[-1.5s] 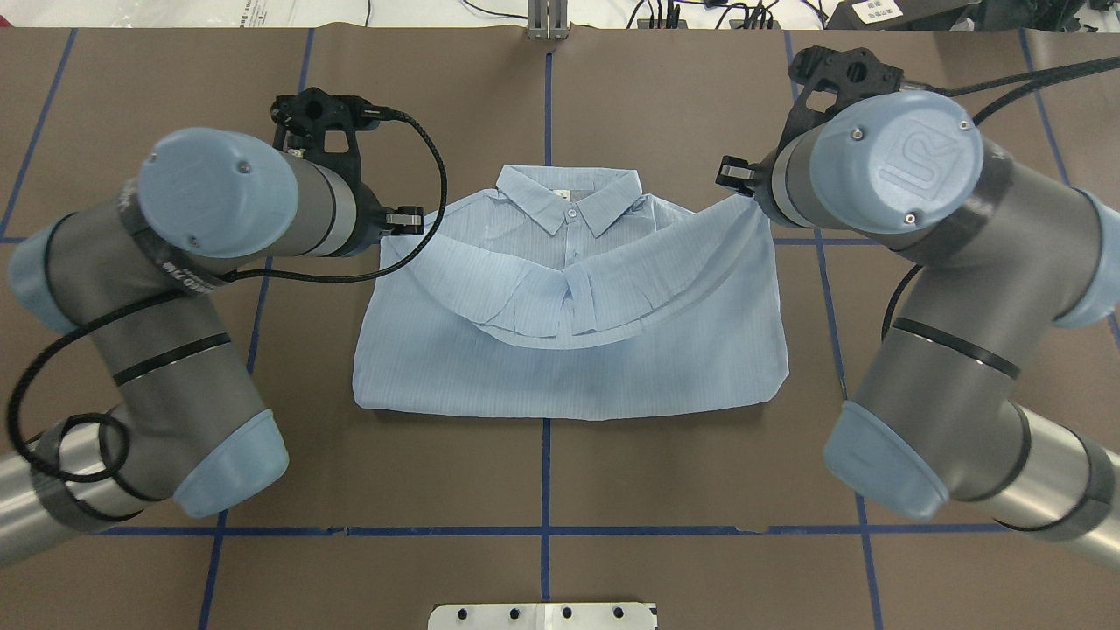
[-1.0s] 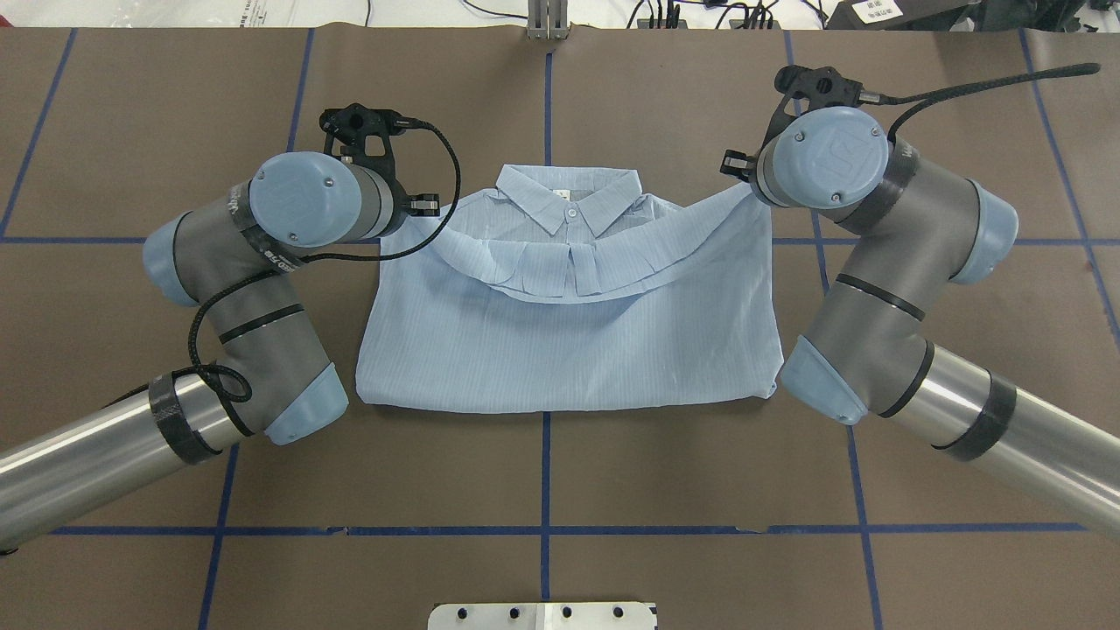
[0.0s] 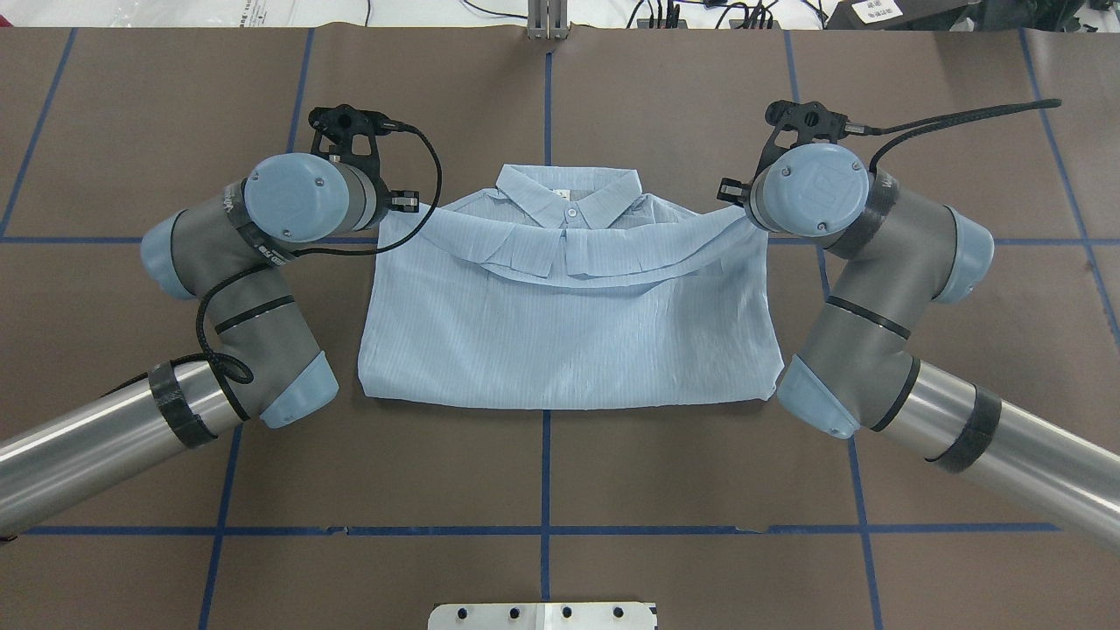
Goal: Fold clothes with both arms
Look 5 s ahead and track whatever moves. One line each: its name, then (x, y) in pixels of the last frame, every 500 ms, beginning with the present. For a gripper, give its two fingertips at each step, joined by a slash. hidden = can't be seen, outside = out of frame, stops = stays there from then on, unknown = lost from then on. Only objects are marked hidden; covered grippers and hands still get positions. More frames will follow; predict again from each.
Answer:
light blue shirt: (569, 299) (569, 298) (569, 296) (569, 296) (569, 296) (569, 296) (559, 294) (479, 284) (438, 252) (421, 233) (420, 234)
robot's left gripper: (387, 199)/(387, 199) (373, 180)/(373, 181) (357, 195)/(400, 203) (335, 282)/(392, 294) (353, 356)/(409, 366) (379, 369)/(407, 374) (367, 354)/(368, 355) (274, 212)/(274, 212) (300, 99)/(301, 100) (277, 60)/(296, 68) (235, 58)/(292, 87)
robot's right gripper: (758, 205)/(758, 205) (759, 212)/(759, 213) (750, 201)/(783, 208) (744, 193)/(810, 204) (746, 193)/(812, 204) (747, 193)/(813, 204) (744, 194)/(810, 205) (717, 197)/(783, 211) (695, 203)/(761, 218) (666, 191)/(730, 209) (582, 177)/(634, 210)

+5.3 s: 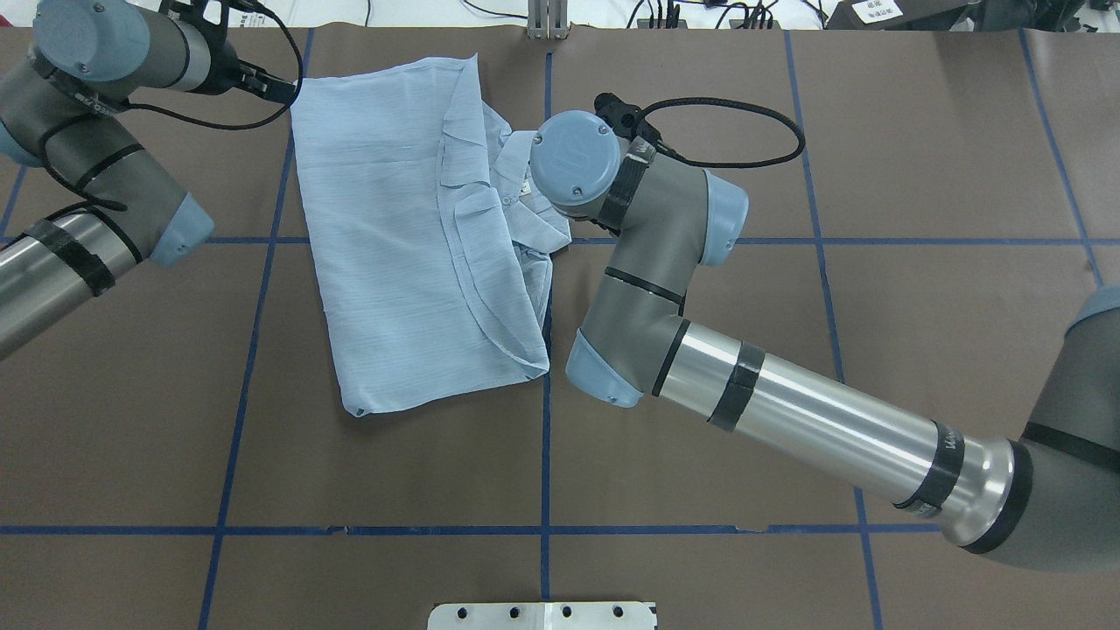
light blue shirt: (420, 234) (420, 234) (420, 234) (420, 234) (464, 254) (515, 275) stops
robot's right gripper: (561, 186)/(605, 220) (546, 212)/(581, 242) (541, 226)/(574, 253) (552, 239)/(554, 241) (590, 260)/(592, 261) (649, 297)/(651, 298) (629, 275)/(667, 287) (557, 329)/(623, 332) (538, 364)/(593, 353) (543, 379)/(585, 367) (554, 385)/(578, 377)

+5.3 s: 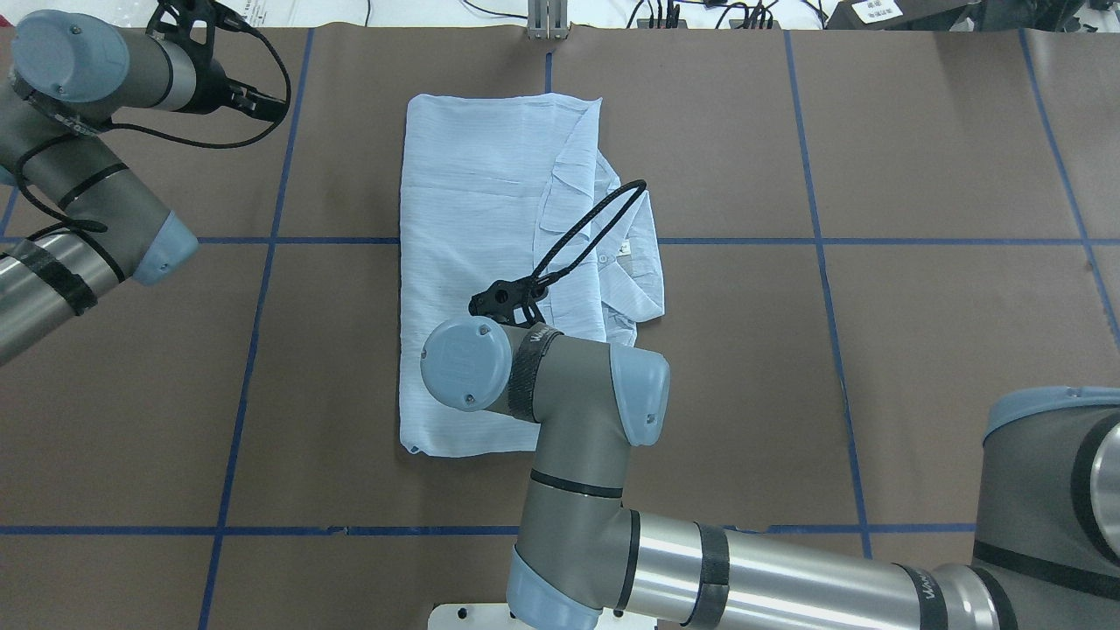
robot's left gripper: (226, 80)/(282, 108) (225, 85)/(281, 112) (223, 90)/(278, 117) (223, 92)/(278, 119) (222, 92)/(277, 119) (221, 94)/(276, 121) (221, 95)/(276, 122) (222, 94)/(278, 121) (282, 148)/(336, 163) (364, 281)/(422, 290) (405, 392)/(468, 396)
robot's right gripper: (566, 381)/(567, 381) (591, 376)/(591, 376) (675, 373)/(679, 372) (656, 346)/(704, 340) (596, 294)/(661, 289) (597, 296)/(659, 289) (615, 297)/(676, 287) (719, 238)/(782, 220) (752, 213)/(823, 202) (738, 231)/(802, 243) (725, 250)/(785, 271)

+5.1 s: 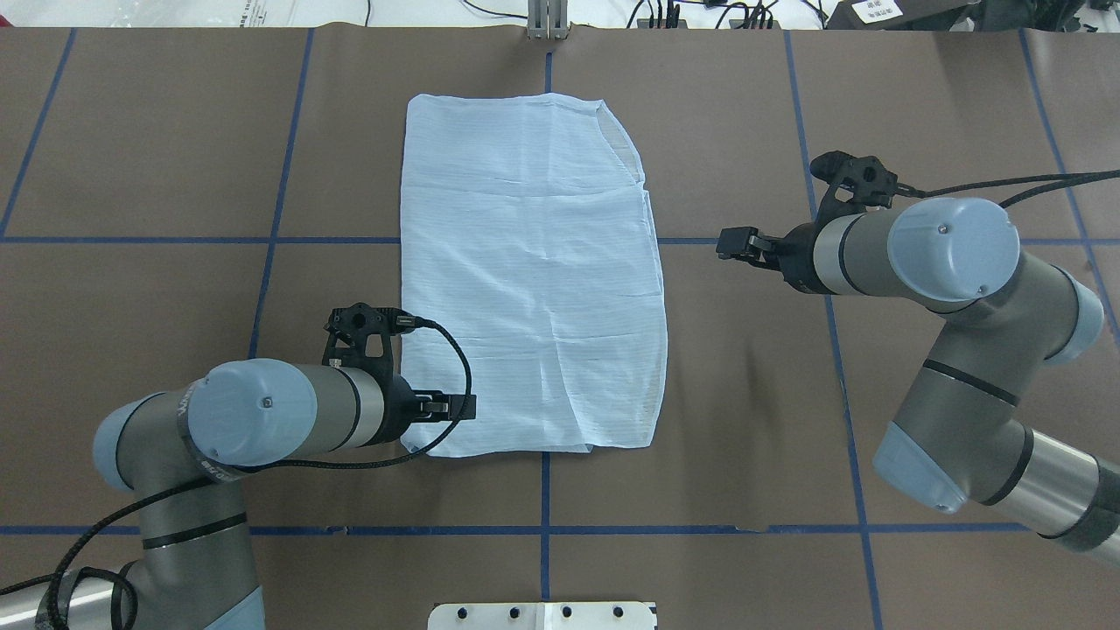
robot's left gripper: (405, 402)/(468, 405) (402, 415)/(457, 417) (397, 419)/(450, 420) (398, 428)/(445, 430) (421, 431)/(427, 431) (427, 430)/(428, 430) stops
robot's right gripper: (723, 252)/(783, 273) (720, 256)/(780, 277) (718, 259)/(778, 279) (717, 261)/(777, 281) (716, 263)/(776, 284) (681, 297)/(737, 326) (607, 372)/(645, 406) (574, 418)/(606, 452) (564, 423)/(595, 458) stops

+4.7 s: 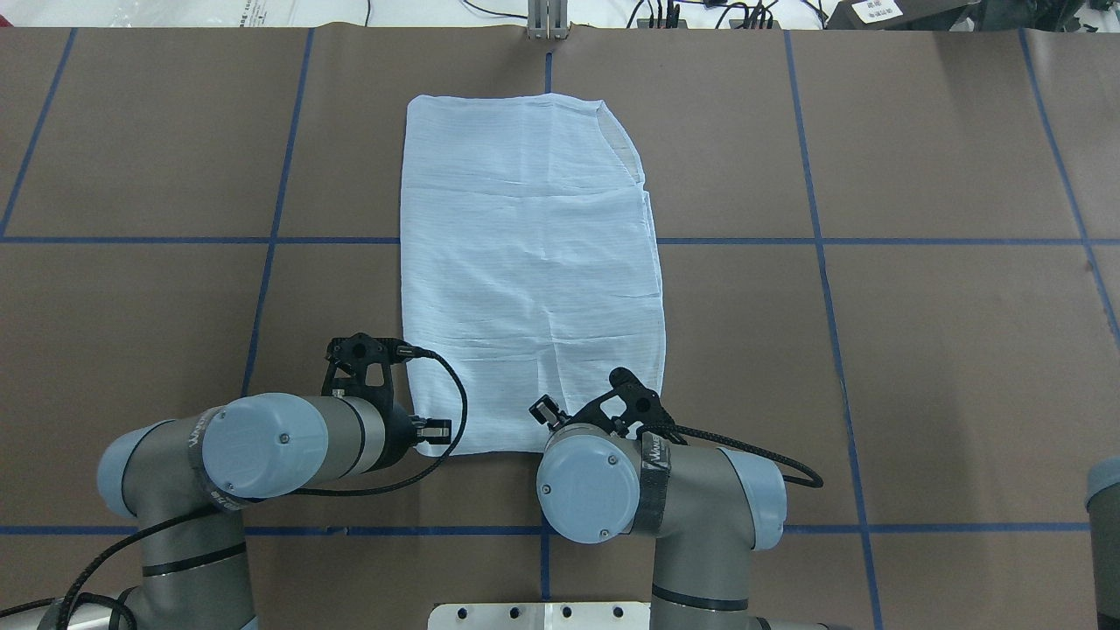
light blue shirt: (529, 277) (529, 277) (529, 277) (530, 285) (525, 328) (512, 363) (502, 359) (499, 349) (495, 338) (490, 329) (486, 323)
robot's left gripper: (430, 426)/(431, 426) (430, 426)/(431, 426) (430, 426)/(431, 426) (441, 426)/(443, 426) (442, 456)/(443, 456) (426, 481)/(428, 481) (414, 407)/(416, 407) (392, 321)/(393, 320) (391, 281)/(392, 281) (388, 272)/(389, 272) (383, 263)/(386, 263)
robot's right gripper: (560, 422)/(591, 456) (564, 424)/(589, 452) (575, 431)/(576, 432) (579, 422)/(580, 423) (609, 456)/(610, 457) (620, 458)/(620, 459) (570, 383)/(571, 384) (549, 328)/(550, 329) (534, 290)/(534, 291) (529, 264)/(530, 264) (534, 248)/(535, 249)

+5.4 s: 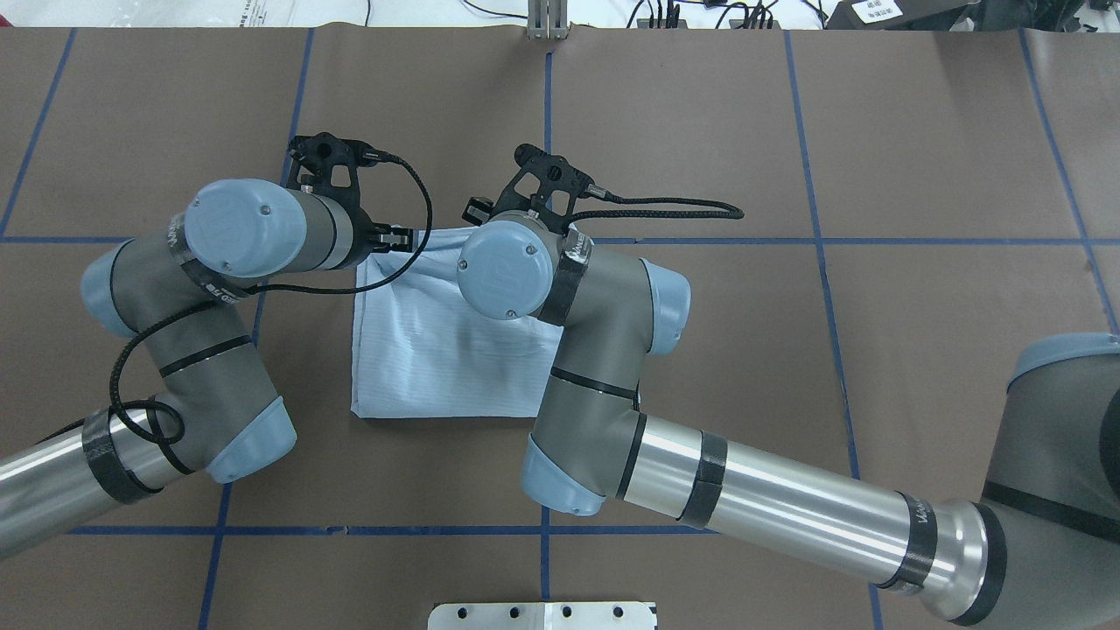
robot's left gripper: (364, 238)/(405, 242) (353, 253)/(416, 263) (356, 263)/(417, 274) (340, 222)/(401, 230) (307, 159)/(368, 173) (297, 151)/(355, 171) (291, 154)/(349, 174) stops
robot's right gripper: (510, 218)/(544, 236) (499, 202)/(559, 231) (513, 203)/(573, 231) (514, 204)/(574, 231) (513, 204)/(574, 231) (541, 252)/(604, 278) (549, 357)/(615, 379) (550, 364)/(613, 380) (553, 363)/(615, 379) (552, 364)/(614, 380) (544, 348)/(608, 364)

